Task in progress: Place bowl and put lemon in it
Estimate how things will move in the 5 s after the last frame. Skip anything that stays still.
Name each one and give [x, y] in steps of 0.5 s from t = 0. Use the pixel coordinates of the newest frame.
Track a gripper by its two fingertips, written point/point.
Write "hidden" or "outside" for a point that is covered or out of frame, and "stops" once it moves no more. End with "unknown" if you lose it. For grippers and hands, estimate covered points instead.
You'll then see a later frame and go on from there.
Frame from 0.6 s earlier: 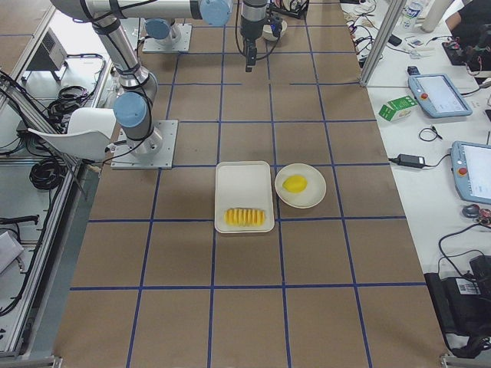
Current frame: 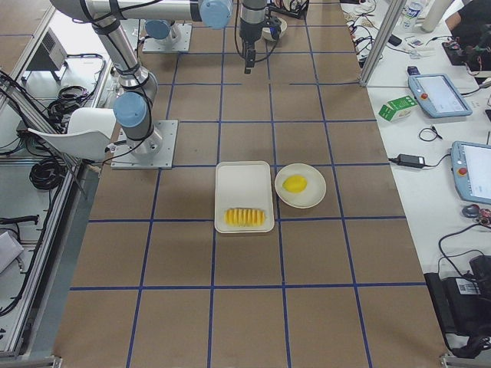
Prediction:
yellow lemon: [295, 184] [295, 184] [295, 184] [295, 184] [295, 184] [295, 184] [295, 184] [295, 184] [295, 184] [291, 161] [287, 138]
small white bowl: [273, 29] [273, 29] [273, 29] [273, 29] [273, 29] [274, 30] [276, 31] [276, 43] [275, 62] hidden hidden
robot's left gripper: outside outside outside/[267, 3] [270, 12]/[270, 20] [271, 20]/[271, 27] [272, 25]/[272, 25] [275, 22]/[275, 22] [277, 36]/[277, 36] [274, 54]/[274, 54] [271, 62]/[271, 62] [272, 66]/[272, 66]
robot's right gripper: [245, 58]/[247, 73] [246, 57]/[248, 73] [255, 70]/[255, 86] [264, 109]/[263, 128] [274, 150]/[275, 170] [284, 165]/[290, 185] [289, 170]/[295, 189] [292, 173]/[297, 193] [293, 178]/[298, 195] [290, 171]/[293, 184] [288, 137]/[289, 149]

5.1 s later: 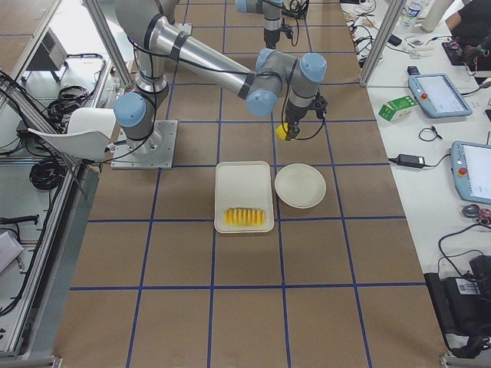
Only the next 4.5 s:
yellow lemon: [286, 132] [281, 99] [276, 68] [275, 60] [273, 65] [272, 70] [272, 71] stops
robot's left gripper: [272, 64]/[272, 66] [273, 29]/[274, 37] outside outside outside outside outside stops
robot's right gripper: [287, 128]/[288, 140] [282, 93]/[282, 103] [276, 65]/[275, 75] [274, 58]/[273, 67] [272, 62]/[272, 71] [270, 67]/[270, 76] [271, 64]/[270, 78] [275, 60]/[274, 74] [267, 58]/[264, 73] [256, 52]/[252, 67]

